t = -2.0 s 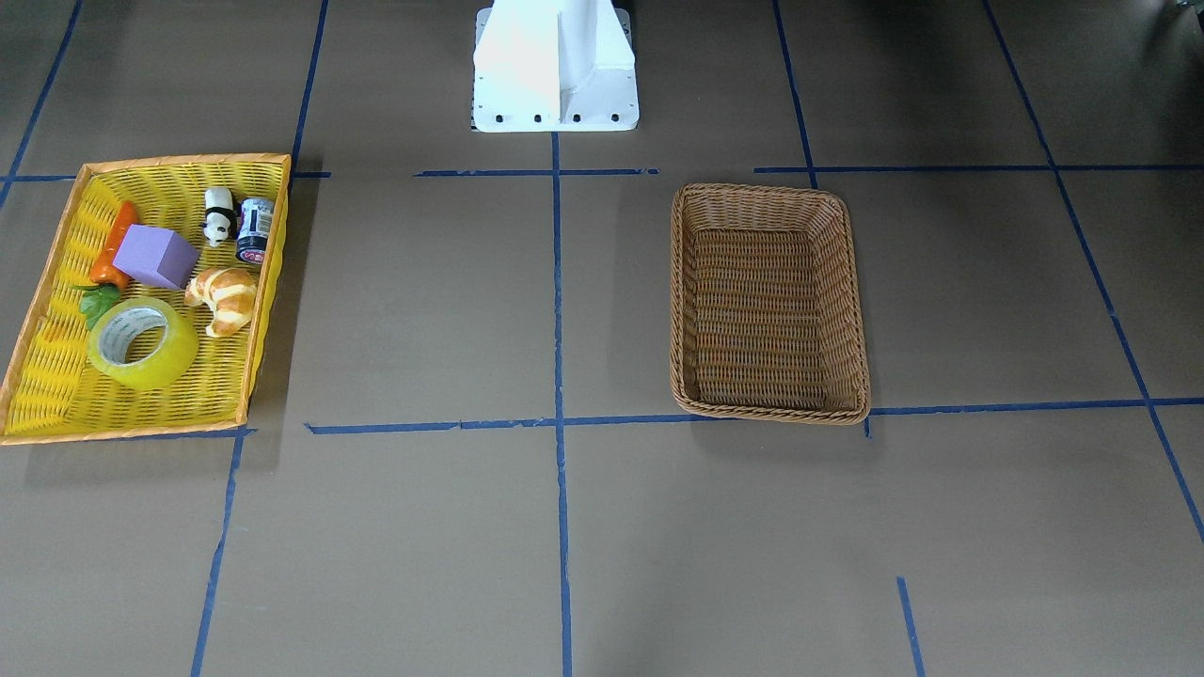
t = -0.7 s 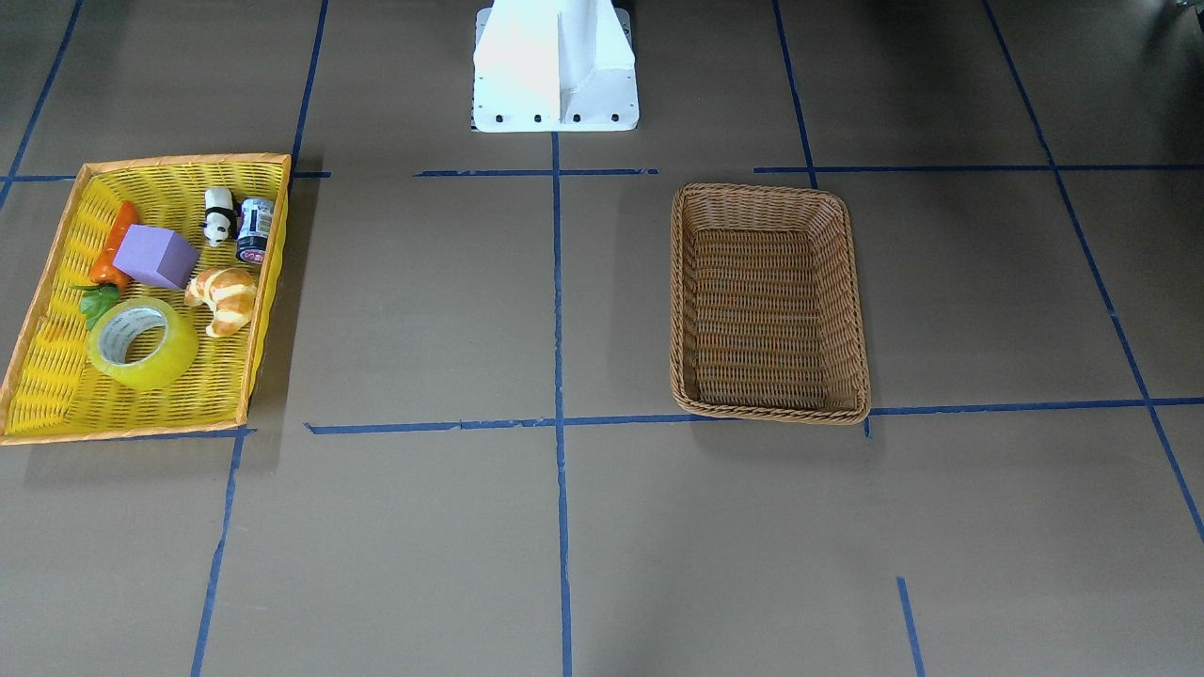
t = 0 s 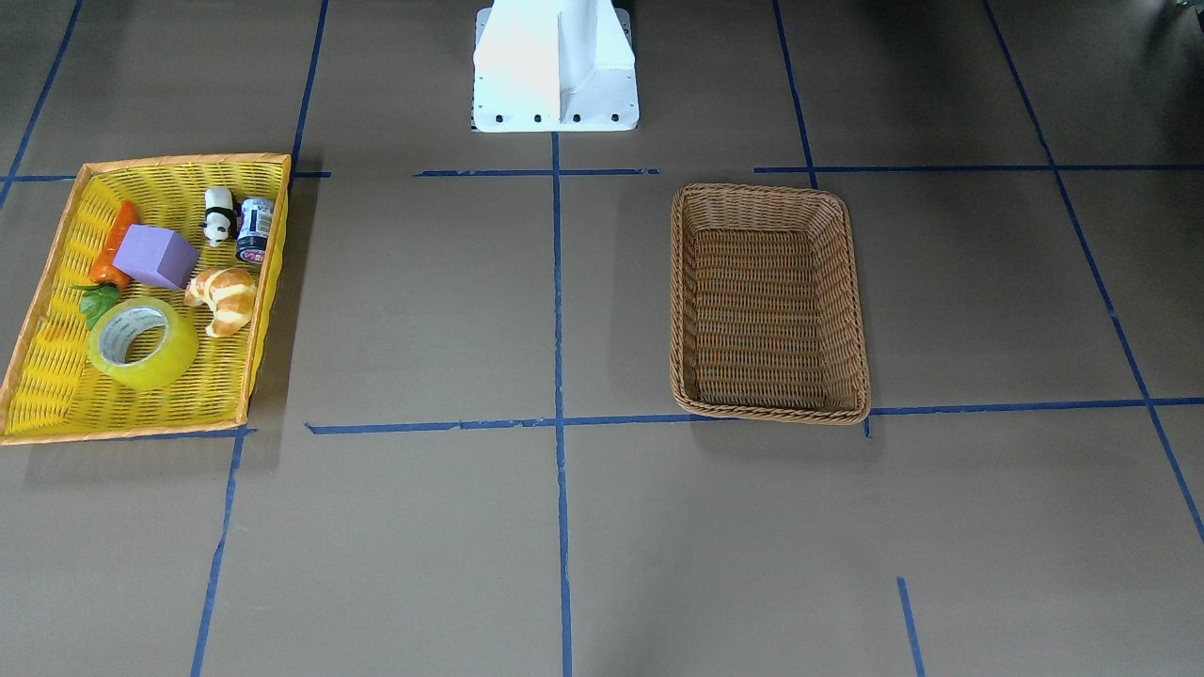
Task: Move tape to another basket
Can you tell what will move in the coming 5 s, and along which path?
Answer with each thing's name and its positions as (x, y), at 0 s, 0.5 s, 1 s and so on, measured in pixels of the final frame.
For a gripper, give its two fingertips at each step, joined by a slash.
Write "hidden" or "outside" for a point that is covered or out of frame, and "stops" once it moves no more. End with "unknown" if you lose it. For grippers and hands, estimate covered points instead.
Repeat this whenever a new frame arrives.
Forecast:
yellow tape roll: (143, 344) (143, 344) (143, 344) (143, 344) (143, 344) (143, 344) (143, 344) (143, 344) (164, 335) (188, 326) (212, 316)
robot's left gripper: outside outside outside outside outside outside outside outside outside outside outside/(1178, 269)
robot's right gripper: outside outside outside (26, 317)/outside (105, 324)/(30, 330) (130, 329)/(58, 334) (147, 340)/(77, 344) (144, 345)/(92, 348) (124, 347)/(110, 348) (102, 341)/(87, 342) (171, 325)/(158, 326)

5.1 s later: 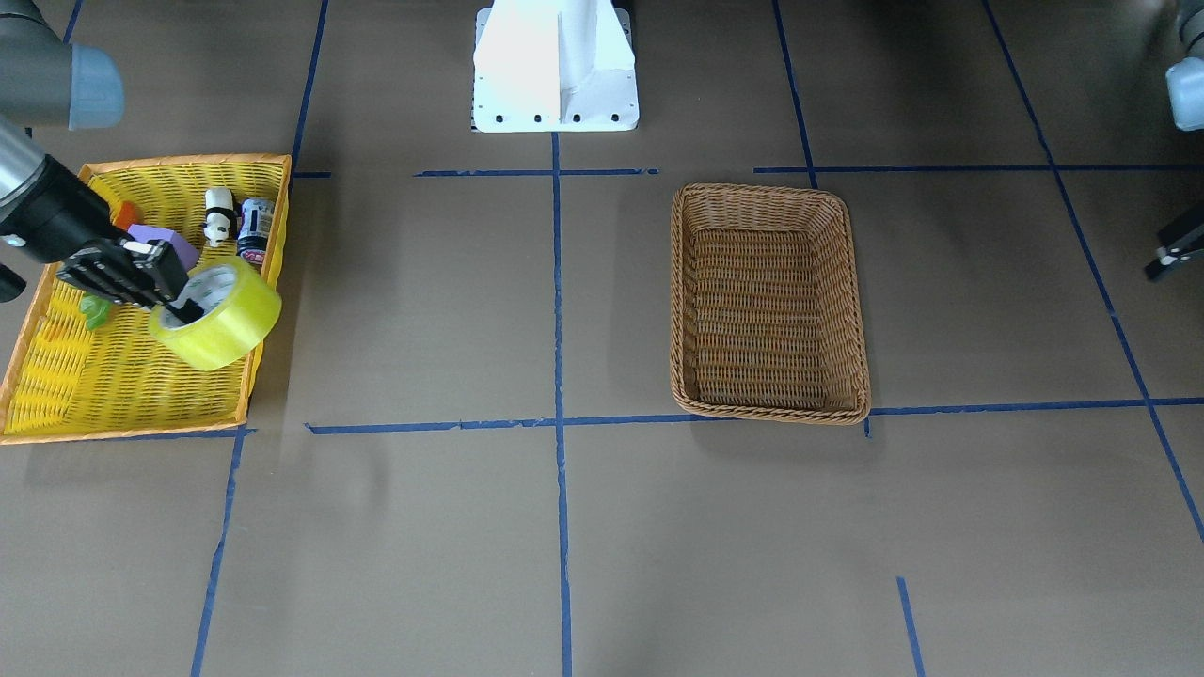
yellow tape roll: (216, 314) (330, 244) (443, 173) (544, 103) (581, 31) (586, 11) (587, 12) (587, 16) (590, 18) (594, 19) (622, 28)
robot's left gripper: outside/(1153, 276) (1039, 300)/(991, 281) (870, 234)/(838, 208) (745, 132)/(735, 92) (653, 52)/(650, 7) (627, 35)/outside (607, 17)/outside outside outside outside outside
robot's right gripper: (193, 320)/(180, 321) (306, 278)/(296, 281) (467, 199)/(461, 205) (542, 122)/(537, 131) (576, 50)/(571, 60) (583, 24)/(579, 35) (585, 29)/(581, 40) (585, 32)/(581, 43) (585, 33)/(581, 44) (584, 29)/(580, 41) (580, 3)/(562, 56)

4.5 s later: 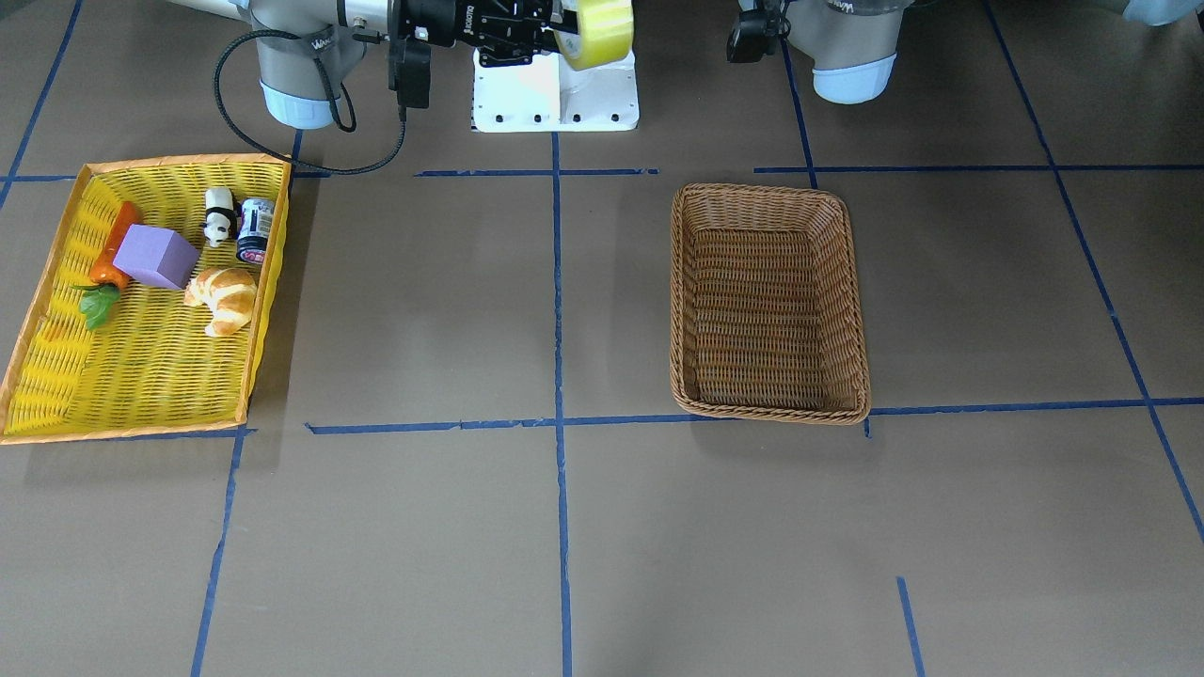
yellow tape roll: (595, 19) (624, 29) (654, 39) (685, 59) (717, 132) (750, 205) (780, 275) (772, 278) (765, 281) stops
robot's left gripper: outside outside outside (679, 50)/(677, 41) (713, 138)/(706, 131) (734, 203)/(724, 198) (751, 263)/(738, 261) (746, 265)/(732, 263) (796, 275)/(739, 267) (922, 291)/(849, 276) (1137, 300)/(1060, 283)
robot's right gripper: (584, 28)/(579, 42) (579, 3)/(562, 57) (578, 2)/(560, 57) (547, 40)/(523, 93) (451, 140)/(405, 185) (328, 244)/(258, 272) (135, 285)/(50, 312) outside outside outside outside

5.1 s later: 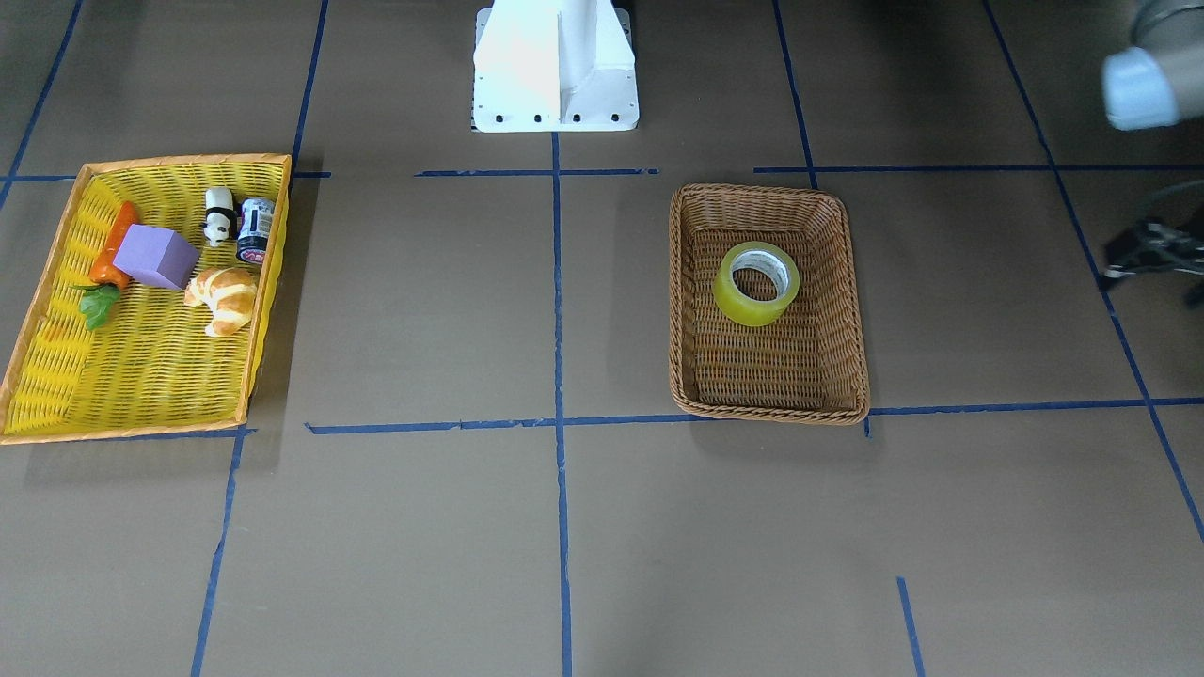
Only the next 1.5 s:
robot's left gripper: (1185, 302)/(1108, 286) outside outside outside

